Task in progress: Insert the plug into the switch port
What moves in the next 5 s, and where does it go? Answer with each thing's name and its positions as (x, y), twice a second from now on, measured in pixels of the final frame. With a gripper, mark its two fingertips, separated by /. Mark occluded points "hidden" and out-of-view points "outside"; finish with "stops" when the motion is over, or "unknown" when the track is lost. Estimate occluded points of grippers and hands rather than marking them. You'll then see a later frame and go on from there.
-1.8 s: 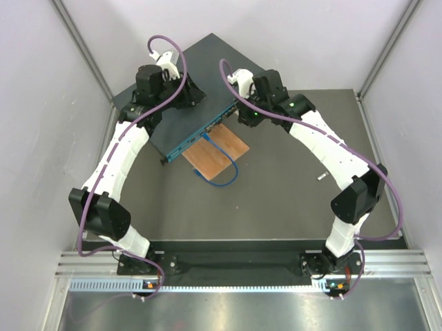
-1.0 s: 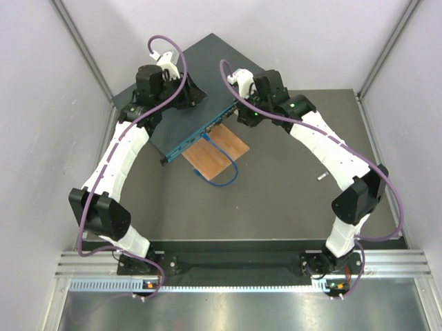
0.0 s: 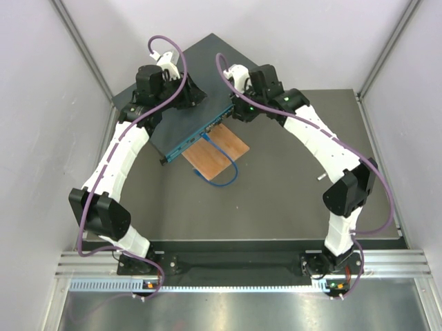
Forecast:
robot's left gripper: (198, 96)/(206, 95) (198, 96)/(206, 95) (198, 96)/(206, 95) (198, 97)/(206, 95) (198, 96)/(206, 95) (198, 96)/(206, 95) (198, 96)/(205, 95) (195, 95)/(207, 94) (206, 103)/(221, 111) (225, 117)/(235, 132) (225, 117)/(234, 133)
robot's right gripper: (233, 115)/(234, 115) (234, 127)/(244, 117) (243, 122)/(247, 119) (239, 118)/(241, 116) (235, 114)/(237, 113) (235, 113)/(235, 113) (234, 113)/(234, 113) (259, 103)/(266, 99) (317, 139)/(332, 126) (328, 181)/(330, 167) (329, 177)/(328, 165)

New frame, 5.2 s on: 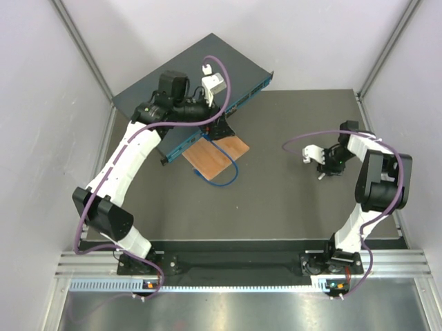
small silver transceiver plug: (322, 176) (318, 178) (317, 178) (315, 173) (310, 155) (301, 139) (265, 130) (252, 126) (248, 128) (253, 132) (257, 133)
robot's left gripper: (225, 118)/(235, 133) (228, 118)/(239, 128) (229, 115)/(241, 124) (229, 116)/(241, 124) (228, 115)/(241, 123) (228, 115)/(241, 117) (244, 130)/(255, 129) (250, 133)/(257, 132) (255, 133)/(256, 133) stops
robot's right gripper: (328, 175)/(327, 167) (324, 172)/(324, 168) (323, 180)/(318, 165) (318, 177)/(315, 171) (317, 177)/(317, 176) (306, 137)/(306, 136) (270, 132)/(270, 131) (260, 132)/(260, 131) (259, 133)/(259, 132) (271, 148)/(275, 128) (263, 144)/(265, 130)

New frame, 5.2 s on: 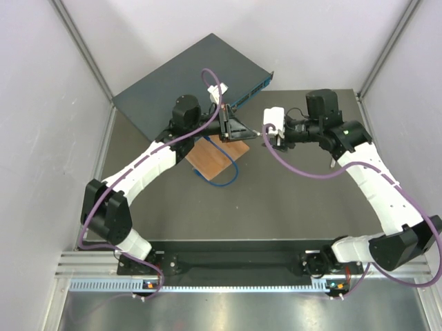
small silver transceiver plug: (256, 133) (256, 131) (258, 111) (250, 108) (246, 107) (244, 106) stops
robot's left gripper: (256, 135)/(257, 134) (255, 134)/(257, 133) (229, 90)/(236, 90) (202, 94)/(209, 94) (199, 99)/(208, 100) (200, 101)/(208, 102) stops
robot's right gripper: (262, 143)/(263, 131) (260, 134)/(260, 132) (264, 117)/(265, 115) (254, 114)/(255, 113) (251, 115)/(252, 114) stops

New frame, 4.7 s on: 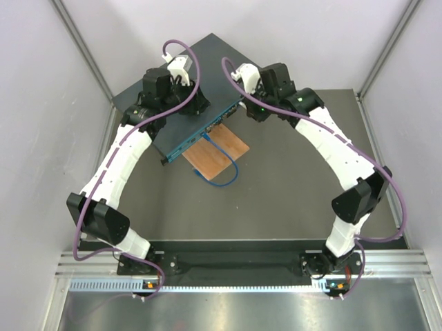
robot's right gripper: (249, 113)/(250, 112) (248, 111)/(249, 110) (247, 113)/(248, 112) (247, 113)/(248, 112) (248, 111)/(249, 110) (248, 111)/(249, 110) (243, 109)/(244, 108) (241, 107)/(242, 106) (239, 111)/(248, 102) (253, 110)/(257, 106) (247, 109)/(250, 105)

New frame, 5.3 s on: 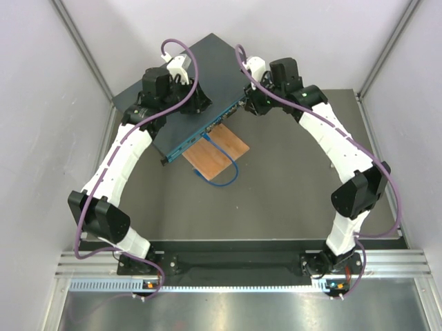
small silver transceiver plug: (333, 162) (333, 162) (333, 162) hidden (333, 162) (334, 162) (342, 163) (343, 165) (343, 165) (335, 160) (306, 118)
robot's left gripper: (203, 102)/(211, 102) (202, 102)/(211, 102) (203, 101)/(211, 102) (203, 101)/(211, 101) (202, 100)/(217, 102) (203, 101)/(218, 105) (202, 100)/(217, 105) (202, 100)/(217, 105) (202, 100)/(217, 105) (202, 99)/(219, 103) (216, 99)/(229, 104)
robot's right gripper: (246, 108)/(248, 106) (242, 105)/(244, 103) (241, 105)/(242, 103) (239, 110)/(242, 109) (288, 110)/(306, 99) (337, 153)/(351, 149) (331, 161)/(341, 161) (328, 159)/(341, 159) (334, 165)/(342, 162) (332, 159)/(333, 159) (312, 104)/(312, 104)

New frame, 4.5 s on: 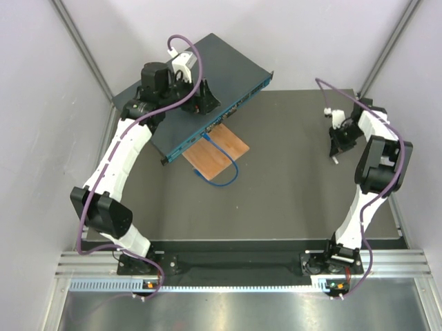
small silver transceiver plug: (334, 159) (304, 115) (268, 101) (260, 104) (255, 112) (258, 128) (263, 158) (264, 167) (265, 169) (265, 154) (260, 125)
robot's left gripper: (202, 99)/(220, 103) (218, 99)/(230, 104) (253, 111)/(264, 123) (254, 110)/(264, 119) (255, 112)/(255, 112) (256, 128)/(257, 129) (263, 172)/(264, 172) (263, 182)/(264, 182) (264, 184)/(264, 184) (254, 143)/(259, 150) (203, 96)/(220, 101)
robot's right gripper: (331, 156)/(331, 156) (309, 101)/(310, 101) (268, 93)/(268, 93) (258, 98)/(258, 98) (254, 102)/(256, 102) (285, 117)/(294, 99) (281, 166)/(277, 148) (271, 176)/(265, 163) (266, 169)/(266, 167) (270, 159)/(269, 157) (266, 122)/(267, 120)

